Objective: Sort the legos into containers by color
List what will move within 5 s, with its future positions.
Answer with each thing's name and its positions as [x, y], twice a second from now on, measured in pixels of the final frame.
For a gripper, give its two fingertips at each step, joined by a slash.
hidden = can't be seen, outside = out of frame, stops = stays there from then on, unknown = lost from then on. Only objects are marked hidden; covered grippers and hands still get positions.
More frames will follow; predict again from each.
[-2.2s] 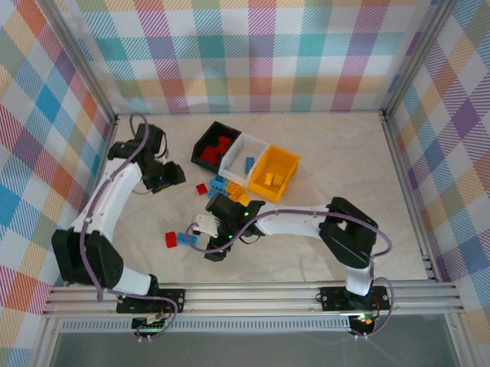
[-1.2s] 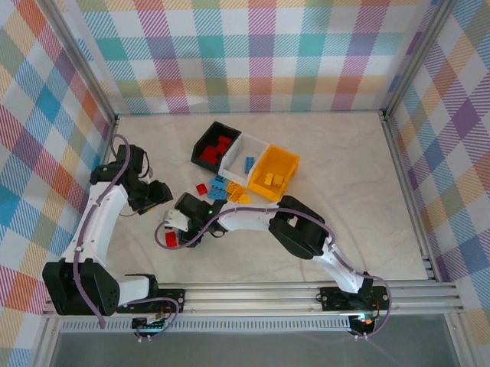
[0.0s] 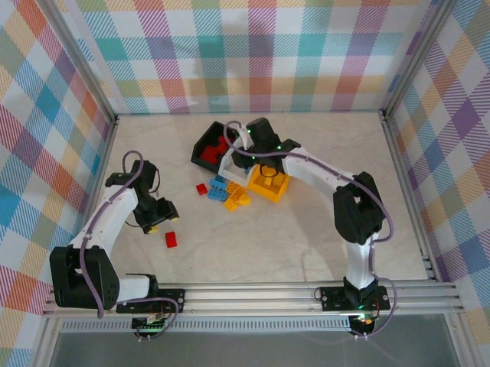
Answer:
red lego brick: [171, 239] [171, 239] [171, 240] [172, 238] [177, 220] [195, 157] [212, 148] stops
robot's left gripper: [158, 228]/[174, 220] [160, 237]/[177, 230] [163, 243]/[180, 237] [169, 243]/[179, 239] [173, 225]/[181, 222] [193, 158]/[200, 154] [211, 147]/[219, 142] [211, 149]/[222, 143] [192, 174]/[207, 168] [195, 190]/[209, 185] [195, 192]/[208, 187]
robot's right gripper: [235, 158]/[241, 155] [236, 155]/[243, 154] [235, 153]/[247, 150] [243, 156]/[255, 153] [251, 163]/[264, 159] [266, 177]/[279, 174] [268, 183]/[282, 179] [267, 184]/[280, 180] [259, 192]/[272, 188] stops

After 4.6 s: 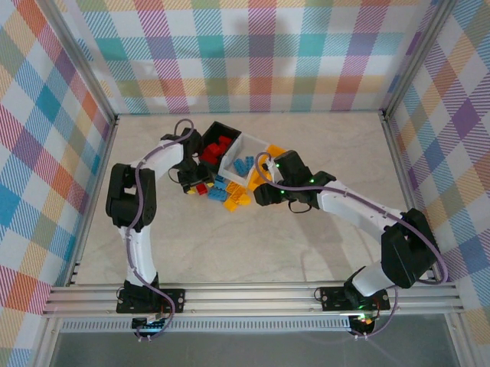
small red lego brick: [201, 189] [201, 189] [203, 171] [205, 153] [207, 135] [213, 135] [219, 136] [224, 137] stops
square yellow lego brick: [230, 205] [230, 205] [230, 205] [230, 205] [230, 205] [230, 205] [230, 205] [230, 205] [229, 205] [227, 205] [221, 209]
robot's left gripper: [196, 191]/[210, 186] [194, 192]/[207, 188] [190, 192]/[199, 189] [193, 189]/[200, 187] [203, 134]/[210, 131] [210, 138]/[221, 130] [208, 150]/[223, 144] [189, 190]/[207, 184] [182, 191]/[200, 185] [179, 190]/[197, 183] [178, 201]/[195, 194]
robot's right gripper: [257, 195]/[271, 191] [256, 194]/[270, 190] [256, 194]/[270, 190] [256, 195]/[270, 190] [260, 196]/[273, 190] [266, 204]/[279, 197] [256, 213]/[268, 206] [247, 221]/[258, 213] [240, 213]/[251, 205] [233, 208]/[243, 200] [223, 221]/[231, 210]

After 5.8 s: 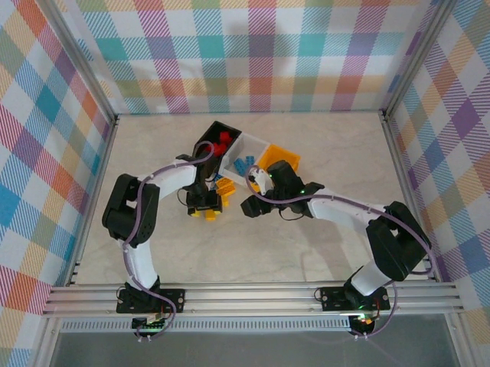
square yellow lego brick: [210, 215] [209, 211] [225, 188] [268, 160] [279, 164] hidden [279, 166] stops
robot's left gripper: [201, 215]/[216, 213] [206, 214]/[213, 214] [222, 180]/[229, 179] [269, 161]/[276, 159] [270, 162]/[285, 156] [206, 162]/[225, 156] [169, 198]/[189, 189] [170, 200]/[190, 190] [172, 200]/[191, 191] [170, 205]/[189, 196] [169, 206]/[189, 197]
robot's right gripper: [243, 207]/[254, 200] [247, 208]/[258, 201] [274, 185]/[288, 182] [282, 185]/[296, 183] [280, 190]/[295, 188] [227, 198]/[240, 192] [213, 207]/[226, 201] [217, 204]/[230, 197] [217, 205]/[229, 197] [209, 205]/[221, 197] [209, 210]/[218, 203]

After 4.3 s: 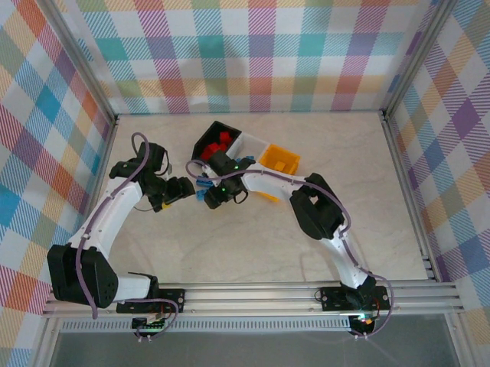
blue lego brick: [204, 195] [203, 194] [202, 194] [203, 194] [202, 194] [201, 194] [199, 192] [200, 191] [197, 193] [193, 193] [202, 181]
robot's left gripper: [171, 204]/[190, 194] [170, 206]/[189, 196] [169, 206]/[188, 197] [174, 207]/[192, 198] [192, 202]/[210, 196] [190, 202]/[209, 198] [183, 200]/[202, 196] [191, 194]/[213, 189] [187, 196]/[206, 192] [187, 196]/[201, 194] [190, 186]/[204, 182]
robot's right gripper: [211, 203]/[223, 195] [207, 209]/[218, 201] [211, 206]/[216, 202] [236, 193]/[241, 190] [269, 176]/[276, 174] [266, 172]/[278, 168] [269, 177]/[282, 174] [271, 179]/[284, 176] [270, 181]/[284, 178] stops

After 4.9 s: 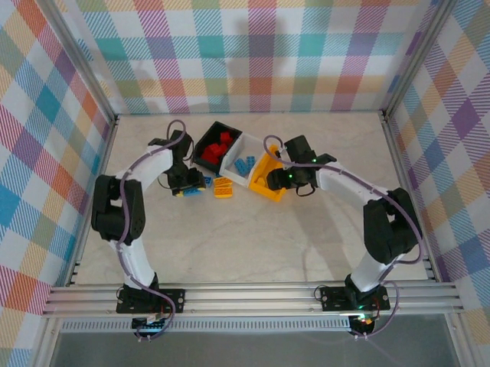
long yellow lego brick: [223, 192] [223, 192] [223, 192] [223, 192] [223, 192] [223, 193] [223, 193] [231, 195] hidden hidden [270, 180]
blue lego brick: [191, 191] [234, 154] [248, 158] [250, 157] stops
robot's left gripper: [186, 193]/[200, 190] [231, 156]/[244, 152] [238, 155]/[256, 150] [224, 154]/[246, 148] [169, 179]/[193, 169] [160, 188]/[184, 176] [156, 188]/[180, 175] [159, 189]/[182, 176] [172, 195]/[196, 184] [184, 197]/[207, 189] [187, 187]/[208, 178]
robot's right gripper: [271, 183]/[285, 180] [273, 185]/[287, 182] [272, 194]/[286, 190] [249, 201]/[264, 195] [210, 198]/[231, 192] [215, 196]/[236, 191] [213, 192]/[233, 189] [219, 193]/[234, 189] [236, 188]/[252, 184] [272, 168]/[289, 166] [266, 167]/[287, 164]

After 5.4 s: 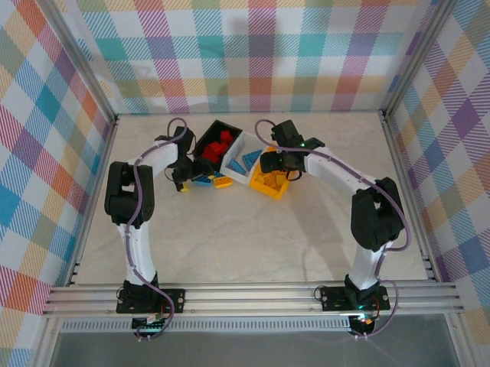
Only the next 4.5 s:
blue lego brick: [202, 180] [197, 180] [187, 186] [201, 173] [222, 154] [243, 164] stops
robot's left gripper: [189, 188]/[209, 178] [188, 185]/[203, 178] [179, 189]/[190, 184] [180, 185]/[192, 179] [213, 159]/[226, 153] [230, 154]/[247, 147] [208, 173]/[232, 169] [204, 189]/[229, 191] [210, 182]/[233, 186] [212, 186]/[234, 190]
robot's right gripper: [267, 165]/[289, 162] [266, 166]/[288, 164] [266, 169]/[288, 168] [263, 170]/[285, 169] [268, 176]/[290, 175] [270, 180]/[293, 177] [269, 181]/[291, 179] [270, 186]/[292, 184] stops

